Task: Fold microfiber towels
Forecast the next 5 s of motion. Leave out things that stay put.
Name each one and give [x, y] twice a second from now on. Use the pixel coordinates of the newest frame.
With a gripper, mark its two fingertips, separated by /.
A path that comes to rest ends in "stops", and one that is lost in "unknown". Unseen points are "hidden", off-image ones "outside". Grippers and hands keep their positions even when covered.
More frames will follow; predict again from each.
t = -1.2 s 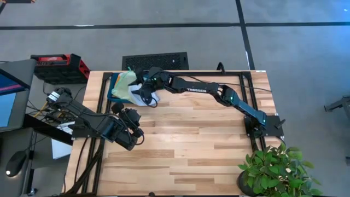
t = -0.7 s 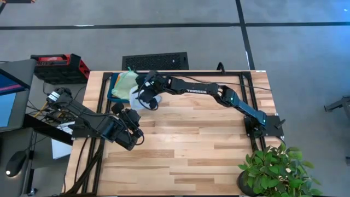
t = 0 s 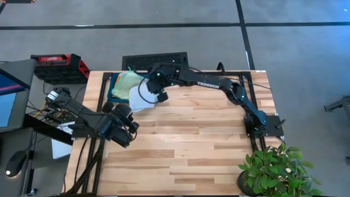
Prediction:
white microfiber towel: [144, 96] [144, 96] [144, 96] [144, 96] [143, 94] [141, 91] [137, 88] [133, 86] stops
robot's left gripper: [128, 109]/[132, 112] [120, 106]/[124, 108] [125, 106]/[130, 106] [129, 103]/[133, 103] [132, 101]/[135, 102] [127, 83]/[127, 83] [119, 77]/[119, 77] [116, 80]/[117, 80] [114, 79]/[118, 80] [114, 70]/[116, 71] [125, 80]/[125, 80]
robot's right gripper: [148, 89]/[146, 84] [166, 87]/[164, 81] [175, 81]/[174, 74] [177, 82]/[176, 75] [178, 83]/[176, 76] [178, 83]/[176, 76] [178, 83]/[176, 76] [178, 83]/[176, 76] [180, 84]/[178, 78] [189, 79]/[188, 72] [219, 98]/[217, 90]

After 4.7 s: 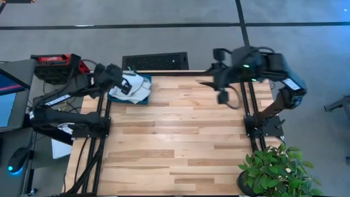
robot's left gripper: [121, 73]/[121, 73] [127, 84]/[127, 84] [133, 99]/[133, 99] [128, 106]/[128, 106] [131, 112]/[131, 112] [134, 115]/[134, 115] stops
robot's right gripper: [198, 83]/[197, 75] [226, 105]/[223, 97] [226, 99]/[226, 95] [232, 117]/[231, 117] [225, 132]/[225, 131] [225, 133]/[225, 132] [222, 129]/[222, 129] [220, 125]/[220, 125] stops

